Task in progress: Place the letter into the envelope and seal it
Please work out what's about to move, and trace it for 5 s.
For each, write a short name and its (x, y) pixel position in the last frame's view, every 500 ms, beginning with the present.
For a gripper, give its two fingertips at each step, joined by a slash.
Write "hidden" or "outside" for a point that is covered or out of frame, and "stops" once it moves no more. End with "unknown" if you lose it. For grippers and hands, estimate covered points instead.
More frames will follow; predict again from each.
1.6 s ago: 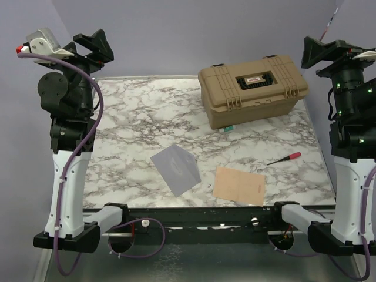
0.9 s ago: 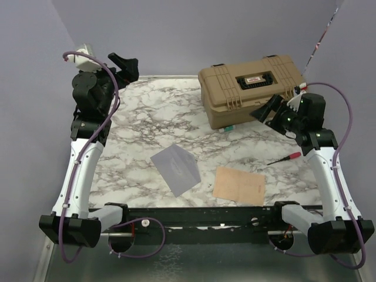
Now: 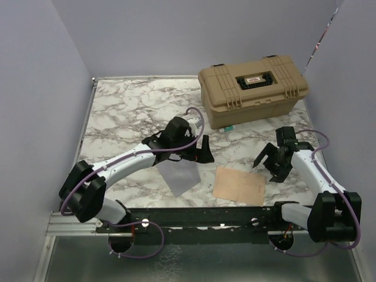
tan paper letter: (239, 186) (235, 186) (231, 186) (225, 184) (220, 182) (221, 174) (225, 163) (233, 145) (239, 140) (244, 136) (243, 132)
robot's left gripper: (199, 156)/(214, 160) (205, 163)/(218, 168) (205, 162)/(214, 165) (203, 160)/(211, 161) (211, 157)/(214, 158) (210, 173)/(210, 173) (213, 169)/(214, 169) (217, 104)/(233, 115) (223, 88)/(235, 103) (213, 105)/(220, 116) (217, 120)/(223, 128)
robot's right gripper: (255, 167)/(270, 180) (252, 172)/(267, 186) (239, 171)/(251, 185) (234, 167)/(241, 177) (233, 167)/(241, 176) (232, 166)/(239, 174) (239, 157)/(239, 157) (248, 126)/(248, 126) (246, 113)/(246, 113) (247, 109)/(247, 109) (245, 106)/(245, 106)

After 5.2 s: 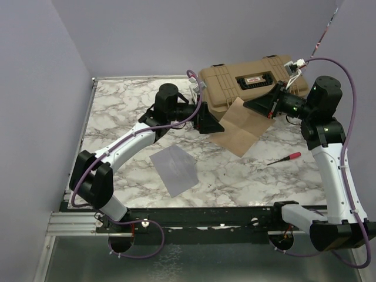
tan paper letter: (241, 127) (237, 125) (230, 124) (223, 128) (219, 132) (216, 132) (219, 130) (221, 133) (221, 135) (220, 135) (218, 137)
robot's left gripper: (219, 122)/(224, 129) (226, 123)/(226, 123) (227, 111)/(227, 111) (223, 115)/(223, 115) (220, 117)/(220, 117) (219, 119)/(219, 119) (211, 118)/(212, 122) (192, 101)/(203, 113) (205, 116)/(210, 128) (213, 124)/(215, 136) (216, 131)/(215, 136)
robot's right gripper: (245, 103)/(245, 103) (244, 100)/(244, 100) (242, 120)/(243, 114) (235, 118)/(242, 111) (229, 131)/(232, 126) (229, 131)/(231, 128) (229, 129)/(229, 129) (230, 128)/(230, 128) (231, 128)/(231, 128) (228, 126)/(228, 126) (228, 127)/(228, 127)

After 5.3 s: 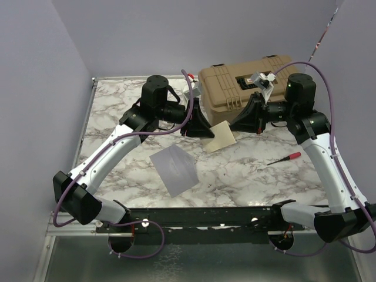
tan paper letter: (219, 137) (222, 130) (225, 115) (228, 100) (221, 105) (207, 118) (196, 139) (187, 158) (186, 163) (184, 164) (184, 165)
robot's left gripper: (215, 133)/(215, 135) (215, 133)/(215, 133) (218, 120)/(218, 120) (222, 102)/(222, 102) (226, 105)/(226, 106) (180, 127)/(196, 127) (158, 153)/(160, 153) (160, 165)/(162, 165) stops
robot's right gripper: (227, 127)/(227, 127) (228, 122)/(228, 122) (236, 102)/(243, 96) (232, 101)/(234, 99) (233, 98)/(233, 98) (214, 112)/(214, 112) (186, 148)/(186, 148) (186, 157)/(186, 157) (185, 162)/(185, 162) (179, 164)/(182, 164) (181, 163)/(187, 163)

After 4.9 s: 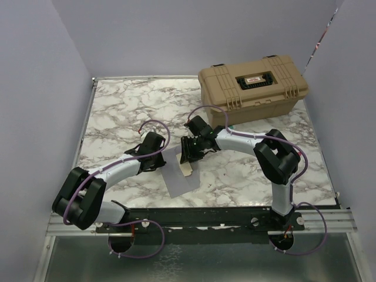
tan paper letter: (184, 164) (182, 169) (181, 171) (180, 173) hidden hidden hidden hidden hidden hidden hidden
robot's left gripper: (162, 163)/(164, 163) (165, 164)/(166, 164) (162, 166)/(168, 163) (159, 175)/(171, 171) (166, 179)/(174, 175) (163, 174)/(171, 171) (164, 148)/(175, 145) (169, 138)/(186, 135) (184, 133)/(199, 131) (191, 135)/(203, 131) (198, 129)/(208, 125)
robot's right gripper: (181, 163)/(187, 162) (175, 165)/(181, 165) (179, 166)/(187, 166) (178, 171)/(187, 171) (174, 175)/(181, 177) (180, 164)/(189, 165) (211, 142)/(221, 143) (240, 138)/(245, 139) (242, 136)/(242, 137) (237, 127)/(237, 127) (228, 130)/(229, 130)

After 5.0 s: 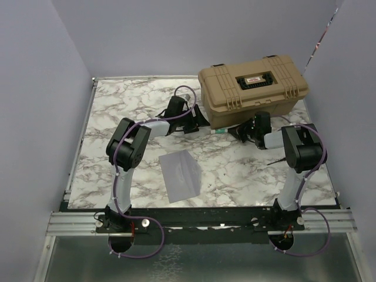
green and white glue stick: (220, 131) (214, 133) (213, 138) (210, 148) (207, 147) (207, 146) hidden hidden (205, 132) (197, 104) (203, 80)
robot's left gripper: (199, 129)/(209, 124) (204, 131)/(210, 129) (204, 136)/(208, 134) (200, 144)/(204, 143) (191, 144)/(197, 143) (183, 143)/(192, 142) (173, 143)/(186, 140) (169, 140)/(183, 136) (169, 130)/(186, 126) (174, 96)/(187, 90) (182, 89)/(192, 88)
robot's right gripper: (227, 130)/(227, 130) (221, 134)/(222, 134) (220, 140)/(220, 141) (222, 147)/(225, 150) (220, 137)/(231, 137) (204, 144)/(214, 137) (203, 148)/(209, 141) (206, 149)/(208, 147) (203, 135)/(206, 134) (196, 103)/(198, 103) (201, 80)/(203, 82)

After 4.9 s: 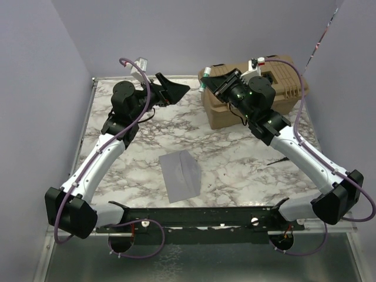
green and white glue stick: (204, 79) (199, 84) (197, 86) (196, 87) (195, 96) (195, 109) (194, 115) (195, 116) (196, 116) (196, 114) (194, 122)
robot's left gripper: (178, 88)/(189, 87) (192, 92)/(197, 91) (197, 94)/(198, 93) (199, 97)/(200, 96) (199, 102)/(200, 102) (196, 118)/(197, 120) (196, 123)/(197, 125) (196, 124)/(196, 126) (195, 113)/(199, 121) (199, 116)/(200, 118) (196, 126)/(197, 127)
robot's right gripper: (202, 80)/(204, 81) (198, 84)/(199, 86) (195, 87)/(197, 89) (194, 88)/(195, 90) (193, 91)/(198, 96) (196, 91)/(208, 91) (194, 111)/(198, 110) (196, 109)/(197, 109) (196, 112)/(197, 112) (195, 110)/(197, 110) (215, 94)/(216, 94)

